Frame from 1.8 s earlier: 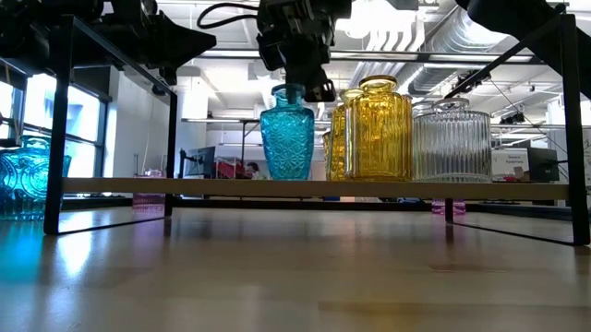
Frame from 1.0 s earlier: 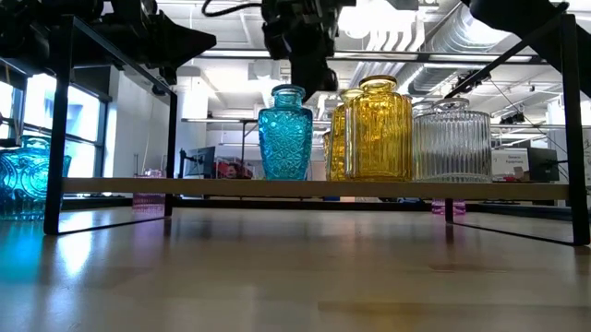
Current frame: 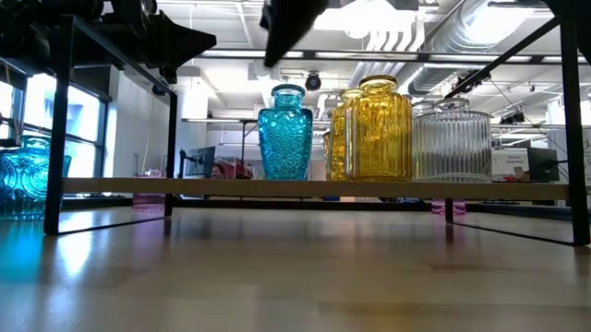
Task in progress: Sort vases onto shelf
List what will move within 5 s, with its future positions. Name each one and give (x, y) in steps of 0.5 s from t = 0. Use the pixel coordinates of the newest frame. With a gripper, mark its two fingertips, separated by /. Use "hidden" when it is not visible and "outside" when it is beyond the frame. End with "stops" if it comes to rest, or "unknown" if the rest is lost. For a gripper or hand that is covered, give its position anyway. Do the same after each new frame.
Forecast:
robot's left gripper: (217, 39)/(217, 39) (217, 39)/(217, 39) (217, 39)/(217, 39) (217, 40)/(217, 40) (217, 40)/(217, 40) (217, 40)/(217, 40) (217, 40)/(217, 40) (217, 41)/(217, 41) (218, 45)/(218, 45) (218, 48)/(218, 48) (223, 50)/(223, 50)
robot's right gripper: (270, 65)/(270, 65) (277, 121)/(277, 121) (276, 122)/(276, 122) (281, 117)/(281, 117) (293, 80)/(293, 80) (283, 119)/(283, 119) (281, 115)/(281, 115) (283, 118)/(283, 118) (292, 61)/(292, 61) (281, 74)/(281, 74) (284, 98)/(284, 98)

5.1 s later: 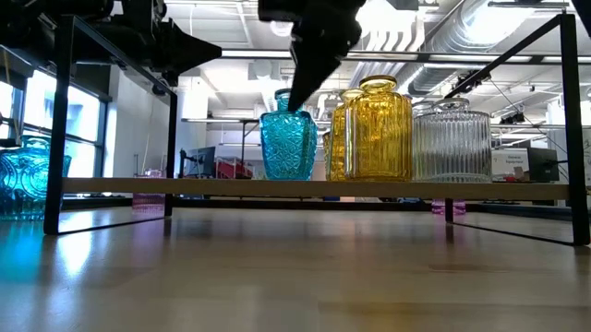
robot's right gripper: (289, 110)/(289, 110) (306, 115)/(306, 115) (307, 72)/(307, 72) (294, 115)/(294, 115) (304, 127)/(304, 127) (309, 128)/(309, 128) (309, 89)/(309, 89) (370, 75)/(370, 75) (429, 115)/(439, 115) (435, 146)/(459, 144) (427, 165)/(451, 163)

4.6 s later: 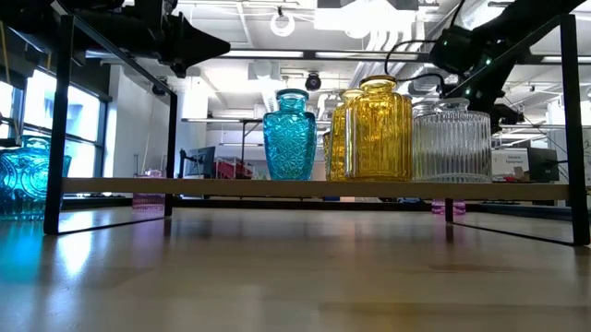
pink ribbed vase: (448, 184) (443, 179) (438, 175) hidden (301, 71) (242, 72) (224, 101) (226, 130) (226, 137) (232, 136) (232, 136)
robot's left gripper: (231, 46)/(231, 46) (231, 48)/(231, 48) (231, 48)/(231, 48) (226, 55)/(226, 55) (219, 53)/(219, 53) (200, 49)/(200, 49) stops
robot's right gripper: (436, 152)/(460, 150) (426, 167)/(448, 165) (429, 164)/(436, 163) (389, 129)/(395, 129) (307, 50)/(312, 54) (230, 32)/(235, 38) (209, 71)/(214, 77) (206, 99)/(211, 104) (206, 105)/(211, 109) (210, 110)/(221, 118) (204, 103)/(216, 112)

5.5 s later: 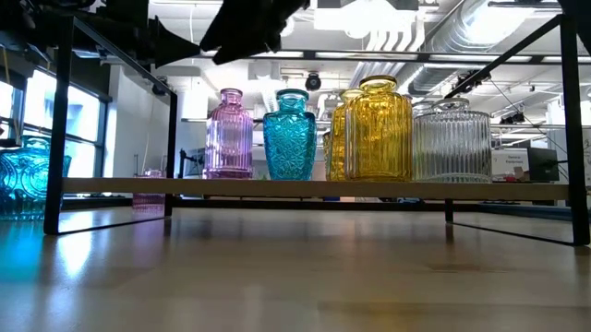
robot's left gripper: (200, 48)/(200, 48) (201, 43)/(201, 43) (201, 37)/(201, 37) (200, 36)/(200, 36) (204, 45)/(204, 45) stops
robot's right gripper: (203, 50)/(214, 62) outside/(310, 2) outside outside outside outside outside outside outside outside outside

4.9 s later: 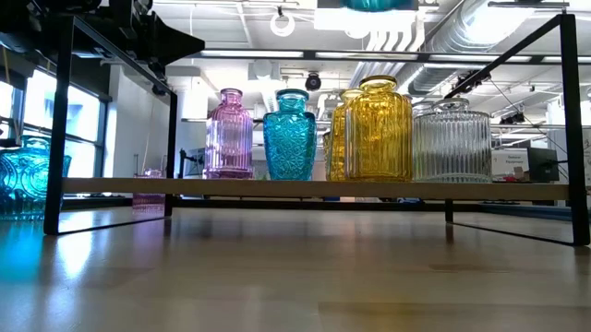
teal diamond-pattern vase: (375, 1) (303, 26) (296, 75) (294, 110) (295, 134) (298, 137) (294, 137) stops
robot's right gripper: outside outside (309, 38)/(305, 45) (304, 91)/(298, 94) (303, 104)/(298, 106) (300, 111)/(291, 114) (291, 74)/(283, 81) (348, 45)/(347, 46) (390, 98)/(390, 98) (378, 98)/(378, 98) (374, 50)/(374, 50)

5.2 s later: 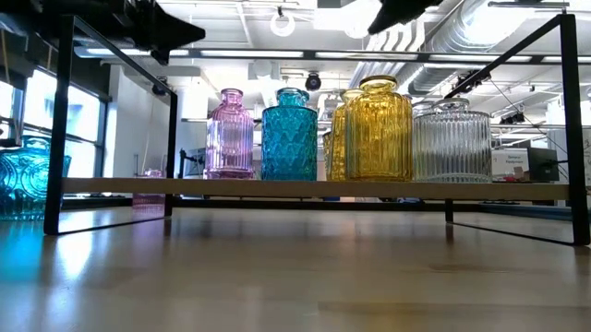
robot's left gripper: (206, 33)/(206, 33) (184, 55)/(184, 55) (108, 7)/(108, 7) outside outside outside outside outside outside outside outside
robot's right gripper: (370, 34)/(370, 34) (389, 11)/(389, 11) stops

